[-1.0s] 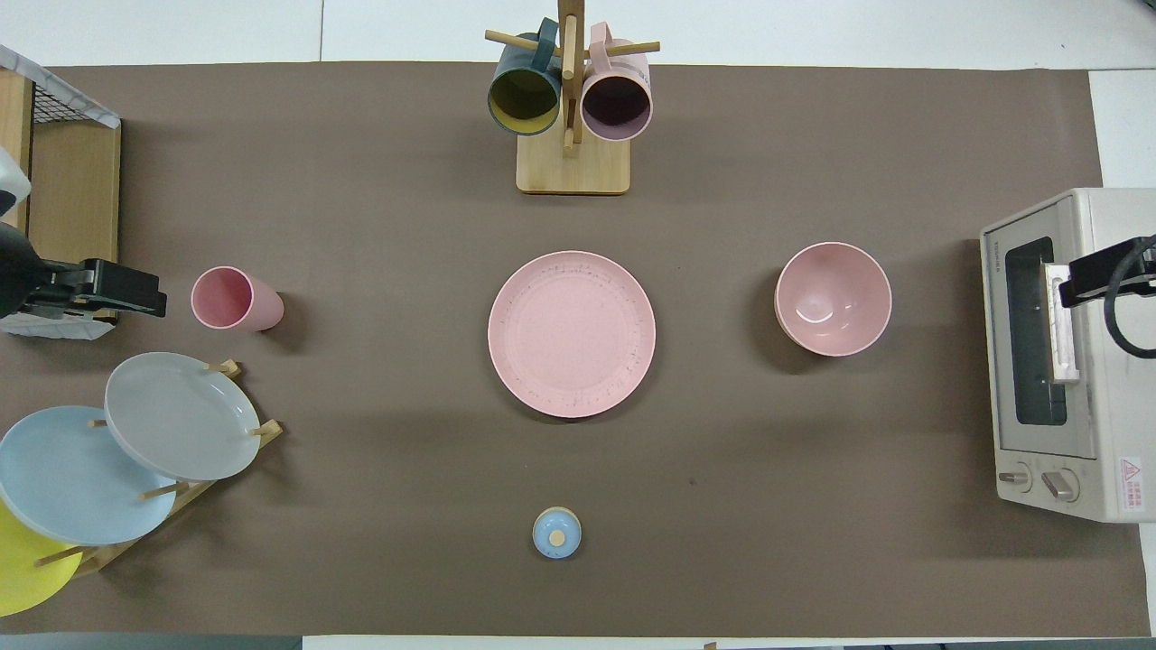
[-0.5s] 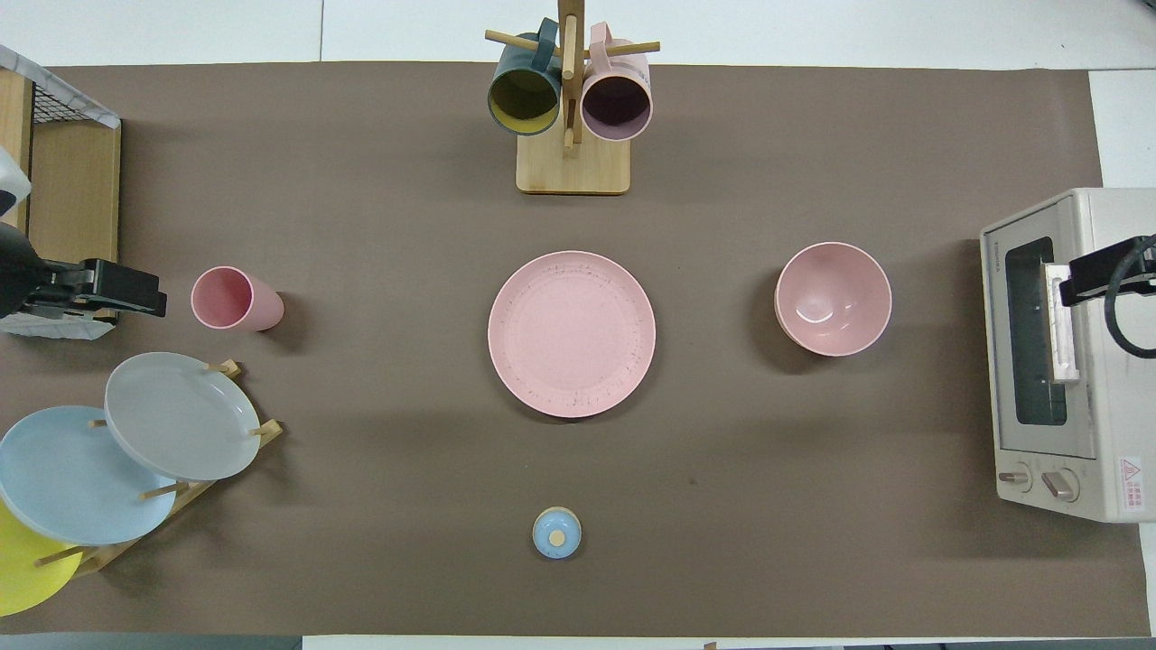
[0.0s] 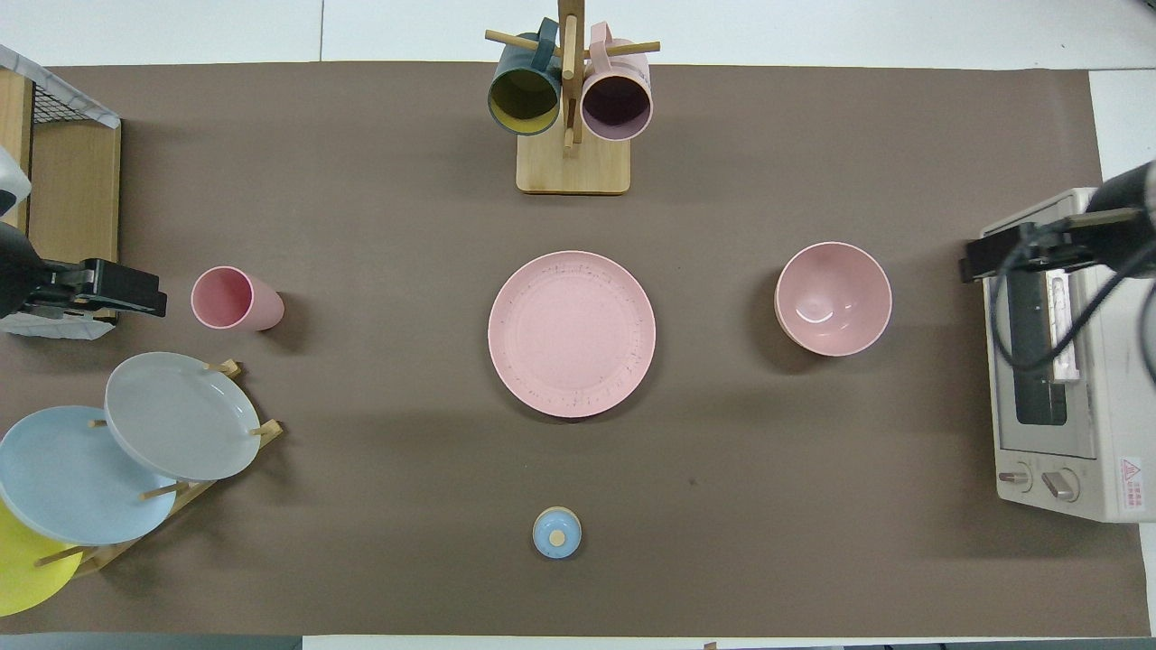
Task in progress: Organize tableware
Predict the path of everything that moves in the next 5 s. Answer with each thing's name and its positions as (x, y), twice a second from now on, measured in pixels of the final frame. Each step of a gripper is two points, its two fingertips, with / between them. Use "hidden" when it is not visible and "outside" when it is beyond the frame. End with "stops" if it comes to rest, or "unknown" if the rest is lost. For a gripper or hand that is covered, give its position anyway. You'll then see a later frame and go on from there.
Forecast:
pink bowl: (833, 300) (833, 300) (833, 300) hidden hidden hidden hidden (585, 323) (581, 333) stops
robot's left gripper: (154, 303)/(57, 305) (154, 303)/(57, 305) (154, 303)/(57, 305) (154, 303)/(57, 306) (154, 303)/(57, 306) (153, 302)/(56, 305) (220, 283)/(138, 287) (277, 304)/(207, 311) (285, 297)/(216, 304) (287, 299)/(227, 305) (270, 306)/(255, 307)
robot's right gripper: (1061, 263)/(967, 271) (805, 253)/(734, 262) (790, 289)/(728, 298) (789, 303)/(742, 309) (779, 309)/(767, 312) (726, 295)/(723, 296) (553, 328)/(549, 329) (531, 331)/(527, 331) (529, 336)/(525, 337) (527, 342)/(523, 342) (533, 340)/(506, 342)

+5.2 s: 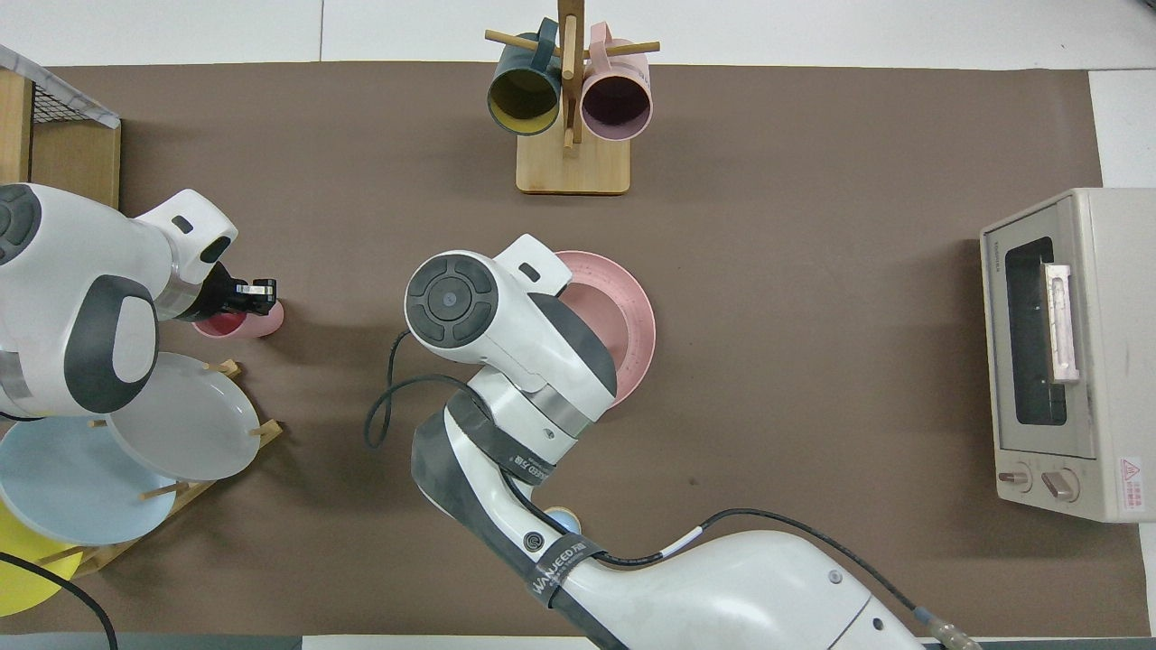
pink cup: (237, 309) (227, 280) (405, 285) (525, 302) (556, 308) (562, 322) (564, 328) stops
robot's left gripper: (261, 304)/(257, 304) (251, 271)/(247, 271) (441, 262)/(437, 263) (568, 292)/(563, 294) (582, 295)/(578, 297) (584, 306)/(581, 308) (588, 304)/(576, 309) (614, 296)/(551, 320) (523, 275)/(444, 303) (190, 259)/(100, 275) (153, 289)/(60, 300)
robot's right gripper: (532, 330)/(503, 331) (677, 262)/(629, 258) (957, 243)/(857, 238) (1064, 279)/(960, 280) (1087, 304)/(990, 304) (1088, 313)/(993, 314) (1108, 306)/(1013, 307) (1122, 306)/(1026, 304) (1136, 301)/(1039, 298) (1145, 295)/(1046, 293) (1147, 295)/(1047, 292)

